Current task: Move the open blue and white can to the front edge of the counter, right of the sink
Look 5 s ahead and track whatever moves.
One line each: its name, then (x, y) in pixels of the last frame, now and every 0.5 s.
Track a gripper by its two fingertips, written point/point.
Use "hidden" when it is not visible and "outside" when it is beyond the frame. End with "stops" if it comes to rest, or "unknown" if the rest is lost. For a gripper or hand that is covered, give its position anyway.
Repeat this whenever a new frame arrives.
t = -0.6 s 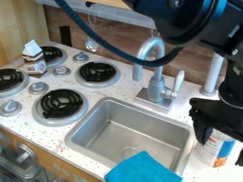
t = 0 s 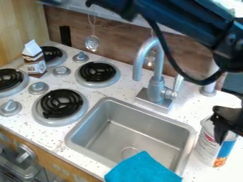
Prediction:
open blue and white can: (217, 141) (217, 141) (217, 141) (217, 141) (216, 142) (211, 148) (208, 162) (205, 171) (204, 176) (204, 179) (204, 179)
black robot gripper: (219, 144)/(242, 163) (216, 126)/(241, 142) (213, 109)/(239, 121) (210, 103)/(237, 114) (205, 110)/(233, 120) (199, 123)/(227, 133) (197, 140)/(226, 152) (195, 148)/(227, 161) (196, 153)/(229, 169) (202, 153)/(232, 169) (210, 140)/(236, 153)

